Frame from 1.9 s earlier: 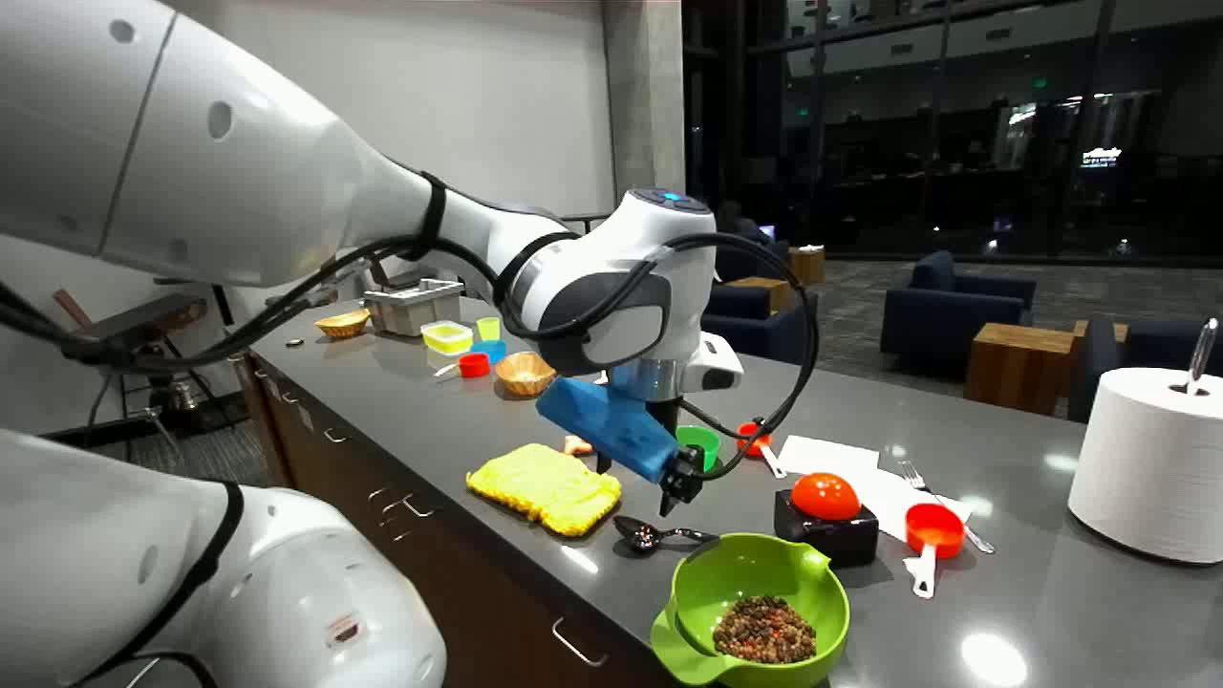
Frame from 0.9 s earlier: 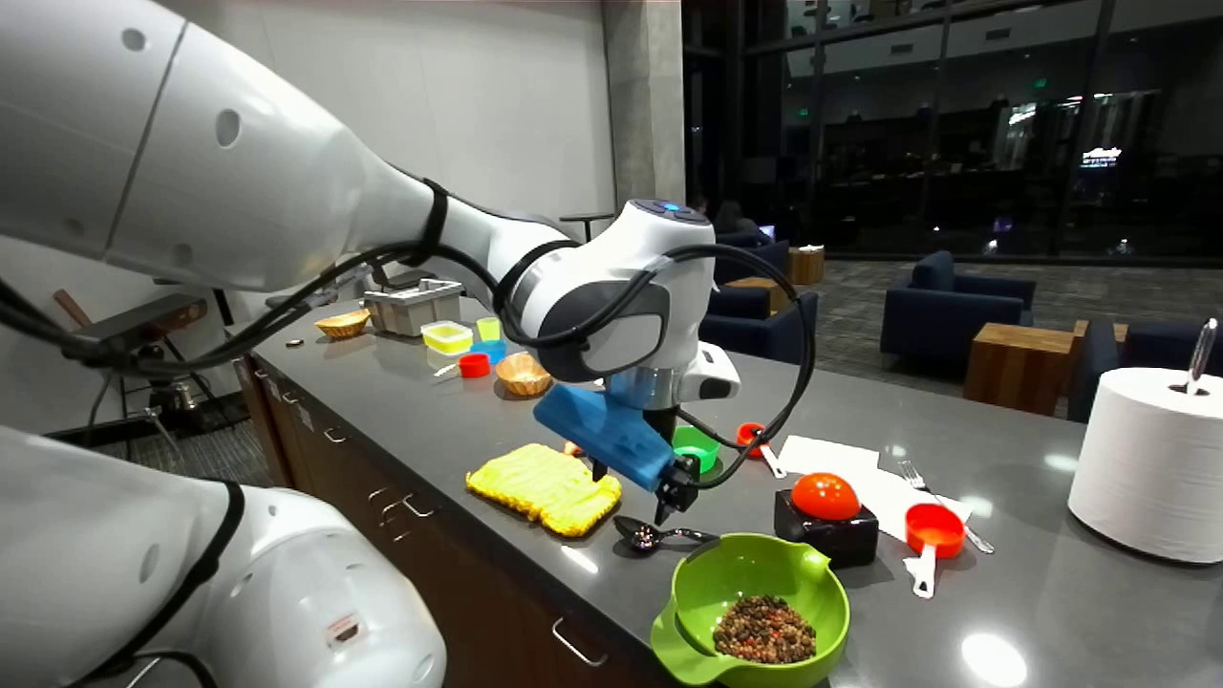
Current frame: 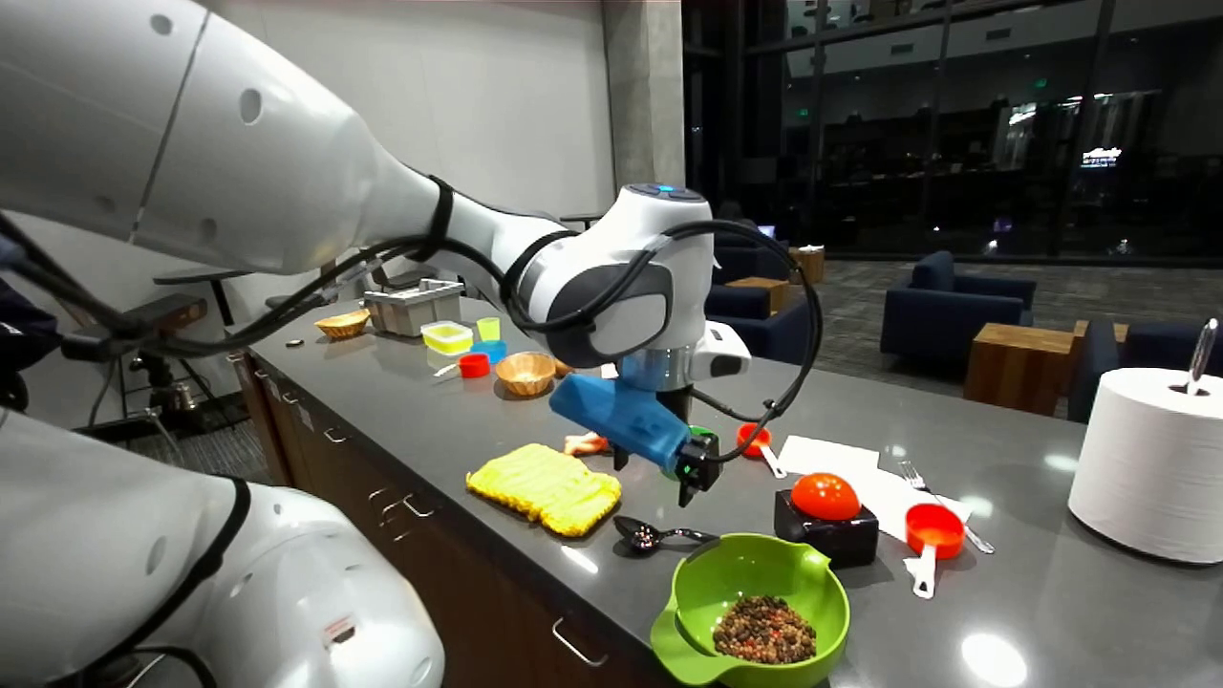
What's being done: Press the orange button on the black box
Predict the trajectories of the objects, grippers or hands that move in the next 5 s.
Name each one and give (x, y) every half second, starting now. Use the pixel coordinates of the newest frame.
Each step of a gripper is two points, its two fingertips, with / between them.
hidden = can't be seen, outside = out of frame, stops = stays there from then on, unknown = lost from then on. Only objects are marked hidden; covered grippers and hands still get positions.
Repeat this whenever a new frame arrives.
gripper: (682, 502)/(623, 470) (730, 476)/(668, 458) (746, 470)/(685, 455) (750, 476)/(689, 461) (778, 475)/(713, 465) (810, 460)/(745, 450) (823, 462)/(784, 455) (812, 459)/(811, 459) stops

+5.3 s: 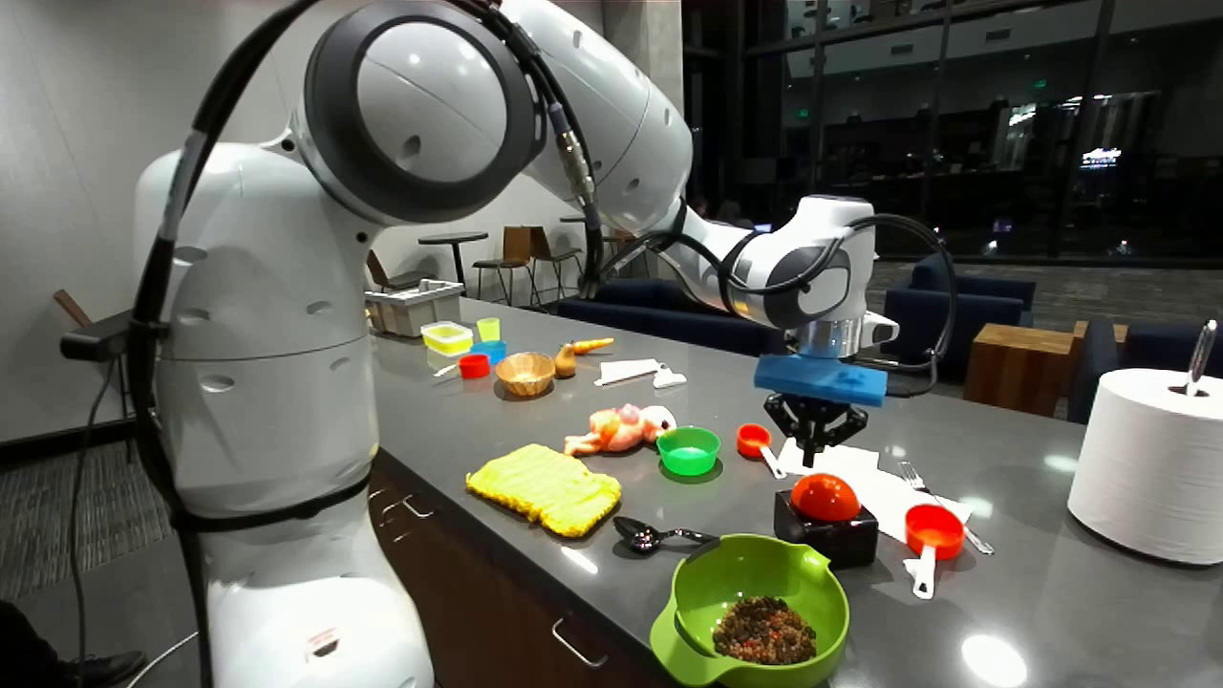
gripper: (809, 464)/(808, 464) (805, 466)/(805, 466) (798, 466)/(797, 466) (799, 463)/(796, 462) (825, 448)/(790, 441) (830, 449)/(807, 445) (835, 462)/(835, 462) (841, 478)/(840, 478) stops

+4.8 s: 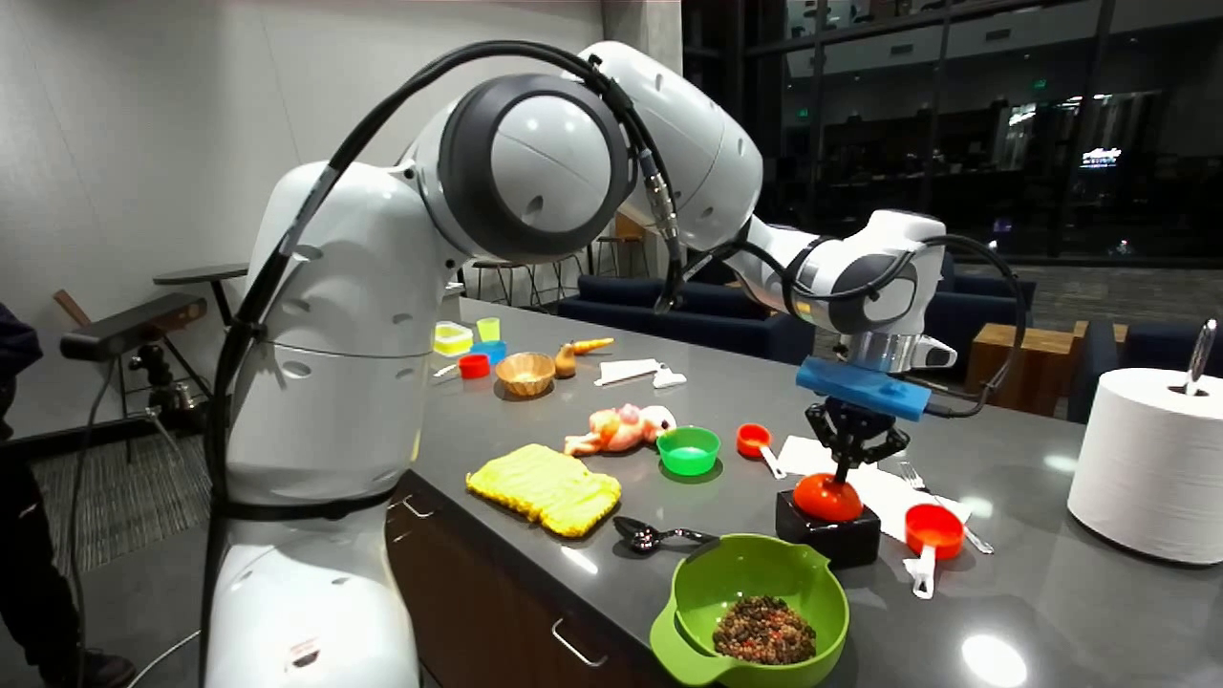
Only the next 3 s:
gripper: (842, 479)/(841, 479) (843, 479)/(842, 479) (852, 478)/(851, 478) (862, 470)/(861, 469) (802, 390)/(802, 390) (763, 376)/(748, 373) (724, 433)/(680, 425)

